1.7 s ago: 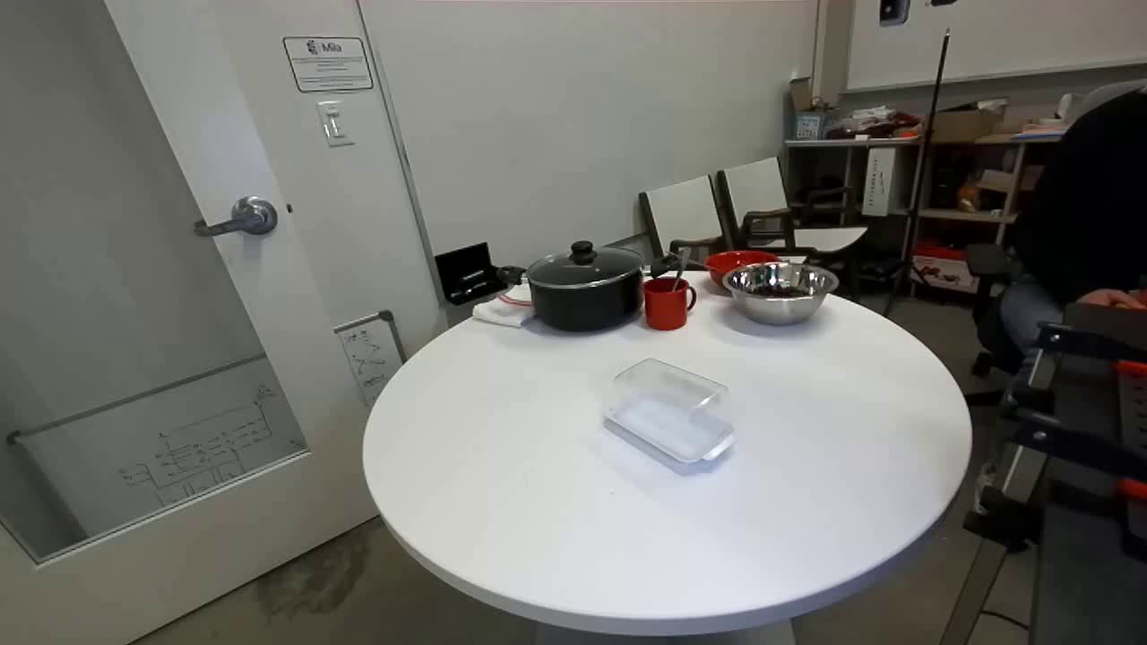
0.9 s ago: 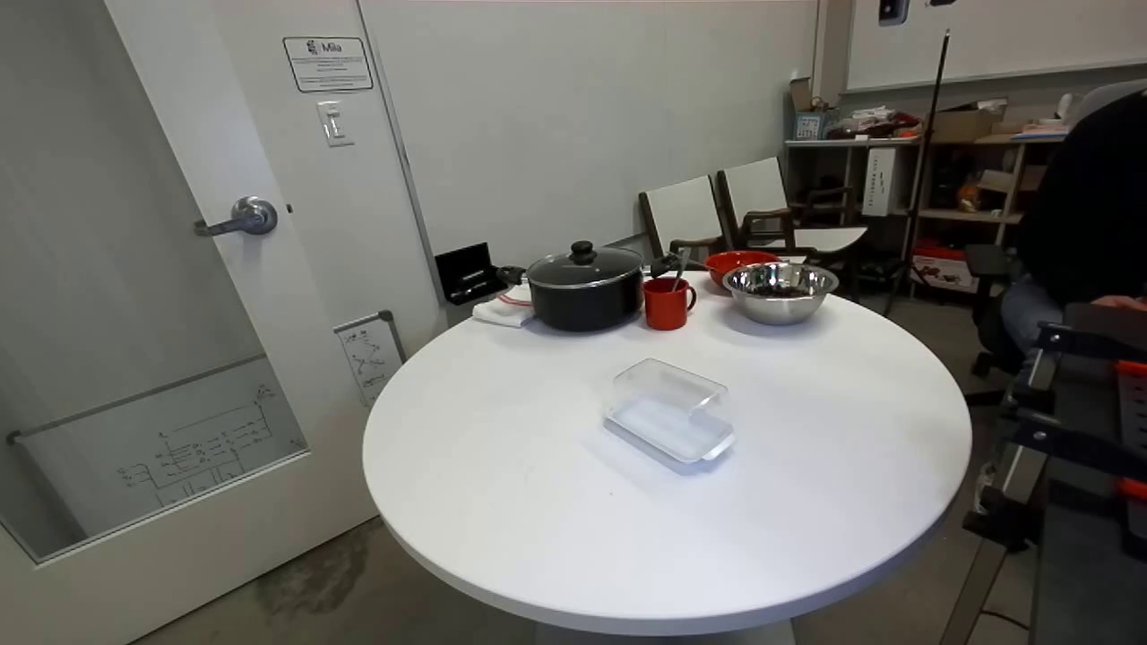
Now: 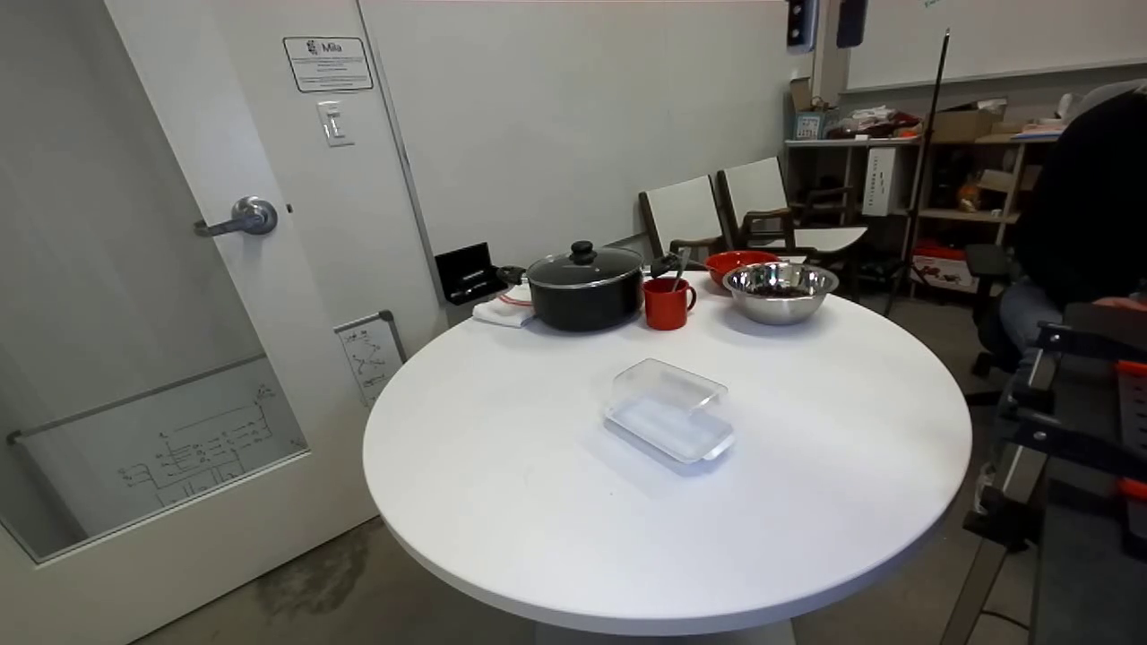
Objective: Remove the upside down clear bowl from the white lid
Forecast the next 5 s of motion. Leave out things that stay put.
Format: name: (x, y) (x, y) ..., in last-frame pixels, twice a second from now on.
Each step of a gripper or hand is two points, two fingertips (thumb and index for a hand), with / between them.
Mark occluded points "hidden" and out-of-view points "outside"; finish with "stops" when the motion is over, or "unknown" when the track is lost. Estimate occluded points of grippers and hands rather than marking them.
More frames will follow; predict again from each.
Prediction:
gripper: (843, 47)/(798, 55) (770, 122)/(727, 136) (740, 189)/(677, 206) (727, 201)/(660, 218) (731, 204)/(671, 226) (700, 246)/(654, 261) (692, 272)/(655, 297) (689, 293)/(641, 324) (694, 315)/(645, 346) (694, 329)/(650, 361) (694, 340)/(658, 374)

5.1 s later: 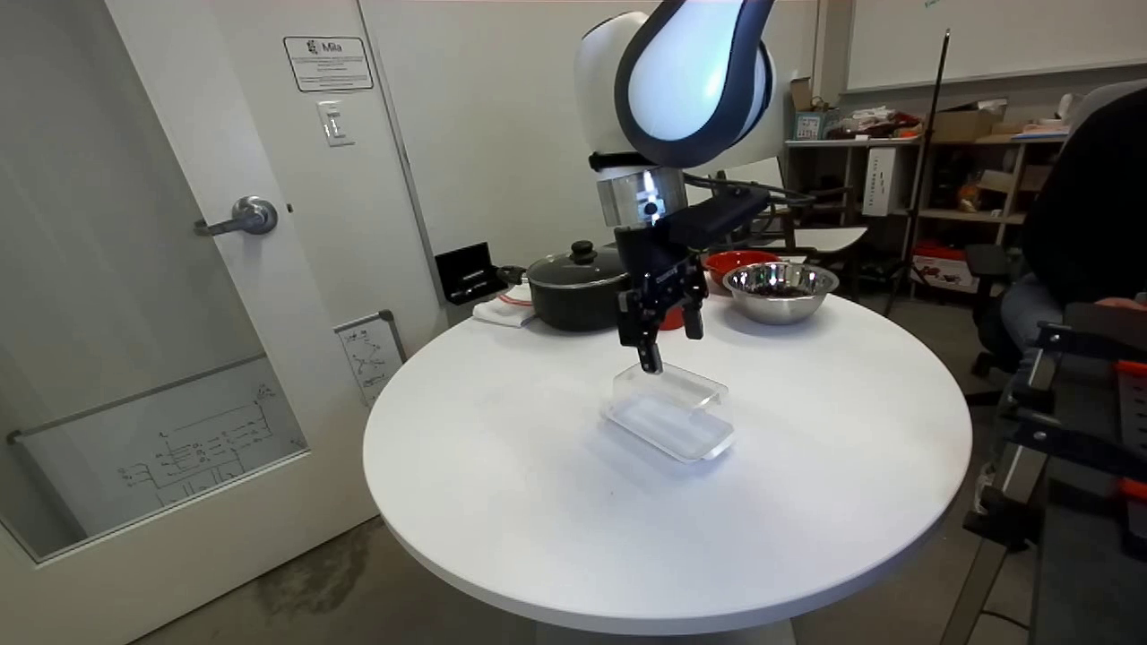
gripper: (693, 339)/(655, 372) (688, 343)/(647, 375) (685, 349)/(643, 380) (684, 356)/(642, 386) (684, 362)/(642, 393) (688, 370)/(647, 401) (690, 374)/(649, 406) (690, 376)/(650, 409) (687, 384)/(647, 417) stops

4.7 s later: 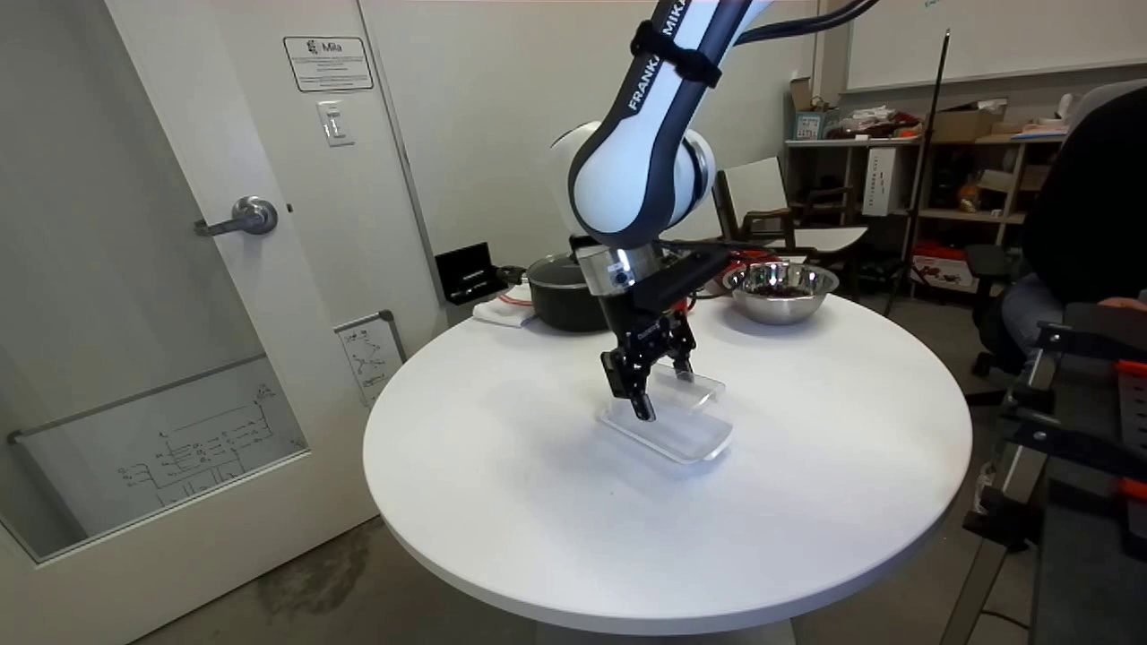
clear plastic bowl: (665, 408) (649, 385) (637, 361) (657, 342) (677, 322) (695, 310) (702, 331) (703, 339) (706, 357) (710, 370) (714, 376)
gripper: (687, 388)/(652, 419) (684, 383)/(649, 414) (649, 344)/(612, 372) (660, 294)/(622, 317) (694, 285)/(662, 305) (715, 301)/(684, 325) (720, 320)/(690, 345) (718, 325)/(689, 350) (724, 337)/(695, 363) (725, 346)/(697, 372) (728, 353)/(700, 379)

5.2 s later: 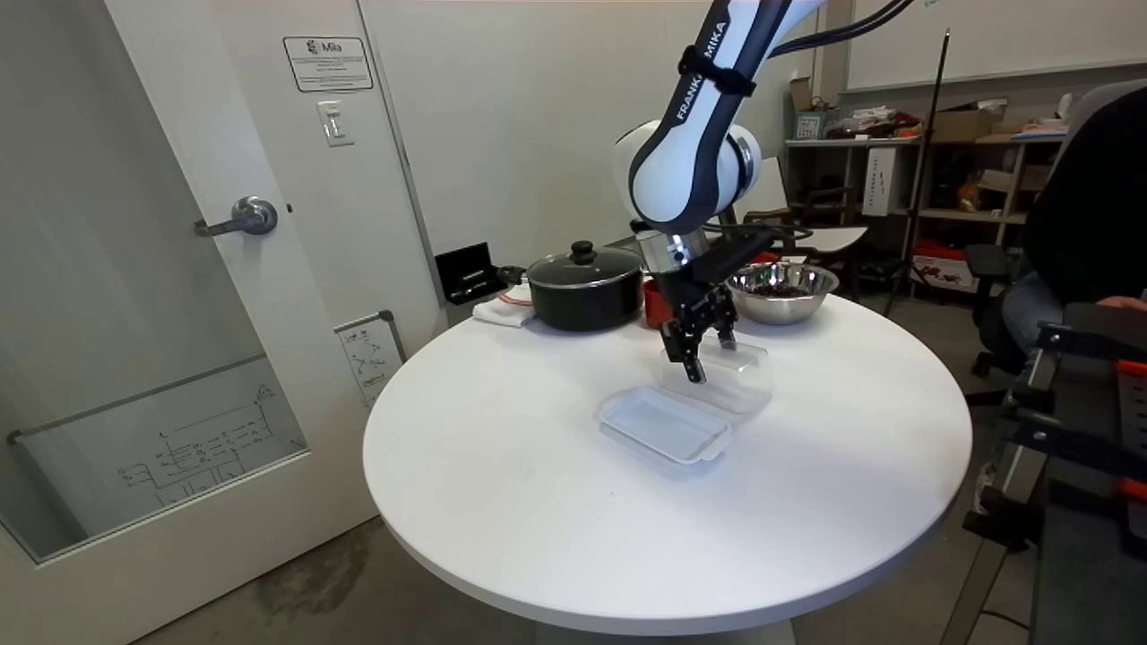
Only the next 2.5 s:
human hand: (1140, 299)/(1145, 308) (1141, 291)/(1144, 305) (1142, 282)/(1143, 302) stops
gripper: (731, 356)/(702, 382) (729, 357)/(701, 383) (730, 358)/(699, 386) (709, 330)/(678, 359) (691, 249)/(658, 280) (672, 212)/(629, 235)

